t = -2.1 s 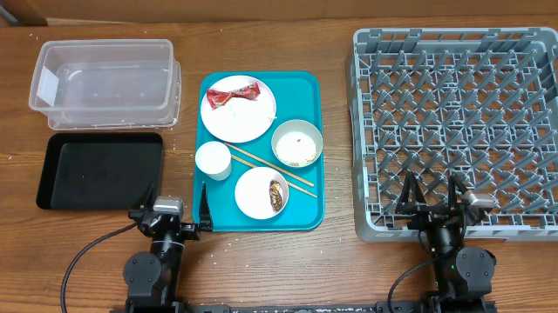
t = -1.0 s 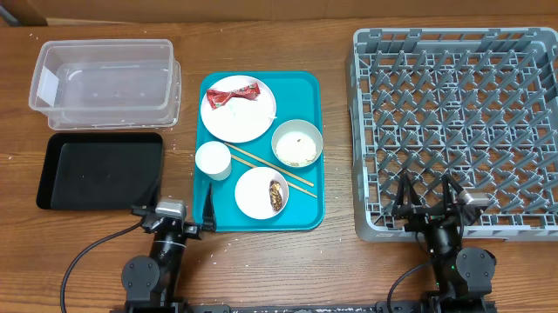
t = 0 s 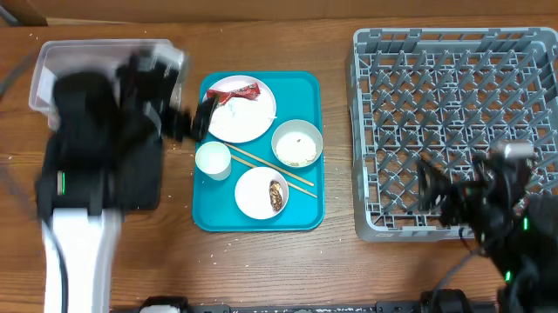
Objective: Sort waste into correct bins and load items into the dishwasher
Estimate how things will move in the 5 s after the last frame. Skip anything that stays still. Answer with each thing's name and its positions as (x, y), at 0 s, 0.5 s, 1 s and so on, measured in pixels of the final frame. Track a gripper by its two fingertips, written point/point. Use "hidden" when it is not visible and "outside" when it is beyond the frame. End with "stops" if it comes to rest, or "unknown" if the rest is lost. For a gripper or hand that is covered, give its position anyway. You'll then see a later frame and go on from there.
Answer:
red wrapper: (233, 94) (233, 94) (233, 96) (227, 99) (192, 82) (120, 90) (112, 93) hidden hidden hidden (107, 93)
crumpled white napkin: (243, 113) (243, 113) (243, 113) (240, 105) (218, 75) (142, 87) (141, 88) hidden hidden hidden (139, 85)
white cup: (214, 161) (214, 161) (214, 161) (214, 161) (214, 161) (214, 161) (214, 161) (214, 161) (215, 161) (217, 162) (221, 148)
robot's left gripper: (169, 70)/(218, 96) (217, 56)/(244, 81) (229, 88)/(248, 114) (238, 108)/(238, 108) (181, 47)/(181, 47) (112, 80)/(148, 72) (98, 66)/(142, 55) (164, 118)/(207, 112) (193, 141)/(233, 142) (194, 154)/(219, 156) (209, 167)/(209, 167)
robot's right gripper: (418, 159)/(471, 155) (398, 149)/(445, 151) (394, 149)/(439, 152) (394, 147)/(439, 150) (394, 147)/(439, 150) (393, 150)/(439, 152) (392, 150)/(438, 152) stops

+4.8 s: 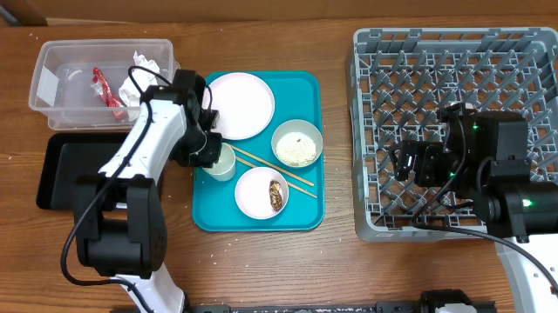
white cup: (218, 162) (225, 128) (258, 120) (281, 123) (288, 123) (300, 118) (314, 110) (375, 141) (405, 169) (401, 176) (401, 180)
robot's left gripper: (205, 166)/(211, 166) (213, 139)/(213, 139) (250, 120)/(250, 120) (275, 121)/(275, 121) (285, 124)/(285, 124) (286, 122)/(290, 121) (247, 112)/(261, 110) (189, 111)/(215, 109) (177, 114)/(209, 114) stops
robot's right gripper: (390, 150)/(435, 153) (373, 134)/(411, 132) (333, 119)/(345, 104) (301, 138)/(305, 120) (297, 140)/(299, 119) (296, 140)/(298, 121) (322, 122)/(332, 115) (388, 151)/(415, 158) (393, 172)/(422, 178) (379, 173)/(416, 179) (379, 146)/(417, 153)

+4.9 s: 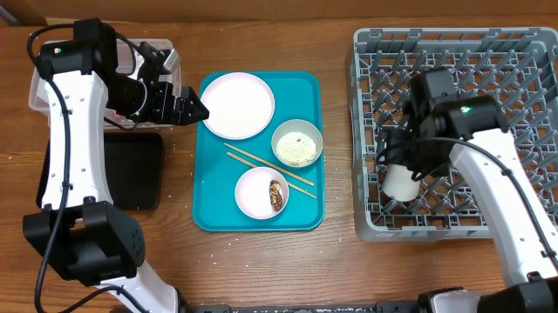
small pink bowl: (262, 193) (262, 193) (262, 193) (262, 193) (262, 193) (262, 193) (261, 191) (259, 190) (215, 174) (152, 156) (127, 141)
brown food scrap: (276, 195) (276, 195) (276, 195) (276, 195) (276, 195) hidden hidden hidden (222, 179) hidden hidden
robot's left gripper: (177, 115)/(208, 114) (180, 114)/(212, 115) (193, 126)/(230, 129) (221, 162)/(256, 164) (263, 187)/(291, 198) (278, 192)/(296, 204) (282, 189)/(295, 199) (283, 203)/(283, 203) (249, 179)/(249, 179) (156, 150)/(156, 150) (105, 131)/(105, 131)
robot's right gripper: (378, 159)/(416, 166) (327, 125)/(364, 127) (308, 135)/(343, 138) (322, 132)/(358, 139) (353, 127)/(389, 136) (356, 131)/(392, 140) stops

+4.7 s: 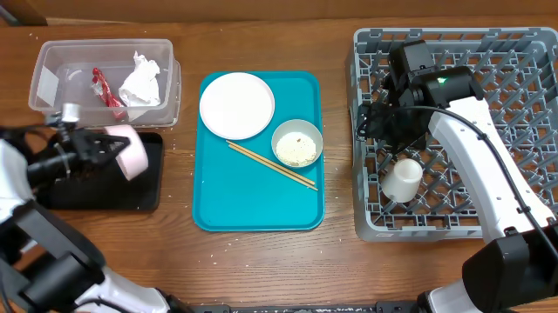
small pink bowl: (128, 151) (127, 135) (126, 118) (234, 150) (228, 193) stops
grey bowl: (296, 143) (296, 143) (296, 143) (296, 143) (296, 143) (296, 143) hidden hidden hidden (273, 126) (181, 117)
white rice: (296, 149) (296, 149) (296, 149) (296, 149) (296, 149) (296, 149) hidden hidden hidden hidden (158, 117)
robot's left gripper: (130, 140)/(131, 140) (103, 130)/(103, 130) (133, 108)/(133, 108) (257, 155)/(257, 155) (247, 195)/(258, 197) (271, 140)/(293, 152) (307, 152)/(318, 171) (308, 156)/(312, 163) (310, 158)/(311, 159) (294, 129)/(295, 130) (198, 109)/(199, 109)
robot's right gripper: (357, 135)/(394, 142) (357, 135)/(394, 142) (357, 134)/(395, 142) (356, 133)/(395, 140) (356, 134)/(395, 140) (356, 131)/(396, 138) (408, 123)/(449, 141) (409, 125)/(450, 142) stops

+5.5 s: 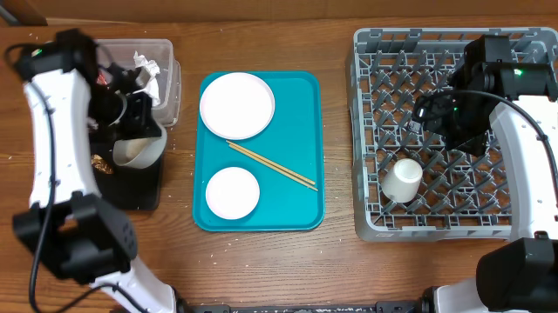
grey bowl: (139, 144) (126, 155) (115, 140) (113, 140) (117, 140) (186, 108) (238, 104) (269, 124) (287, 136) stops
white rice: (136, 146) hidden (117, 180) (123, 179) (125, 178) stops
robot's left gripper: (160, 135)/(160, 135) (130, 145)/(130, 144) (105, 129)/(105, 129) (95, 127)/(95, 127) (95, 129)/(95, 129) (172, 94)/(172, 94) (294, 113)/(294, 113) (304, 150)/(304, 150) (278, 122)/(301, 134) (159, 86)/(205, 80) (114, 99)/(161, 85)
robot's right gripper: (408, 129)/(451, 145) (408, 129)/(451, 146) (408, 130)/(451, 146) (408, 130)/(451, 146) (408, 131)/(451, 147) (408, 129)/(451, 146) (408, 129)/(451, 145) (408, 129)/(451, 145) (406, 124)/(448, 140) (299, 141)/(334, 143) (253, 182)/(277, 182)

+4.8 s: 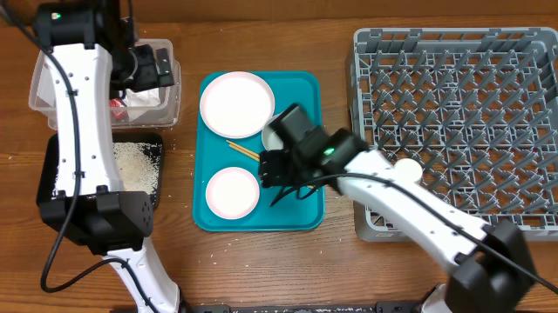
small pink bowl: (233, 193) (235, 192) (250, 199) (339, 70) (418, 25) (412, 46) (391, 57) (383, 71) (377, 83) stops
robot's right gripper: (259, 175)/(288, 174) (262, 189)/(270, 190) (277, 198)/(277, 198) (387, 87)/(388, 87) (447, 29)/(448, 29) (425, 49)/(426, 49) (396, 59)/(406, 55) (352, 69)/(382, 55) (296, 97)/(334, 93) (300, 146)/(316, 150) (303, 150)/(311, 152)

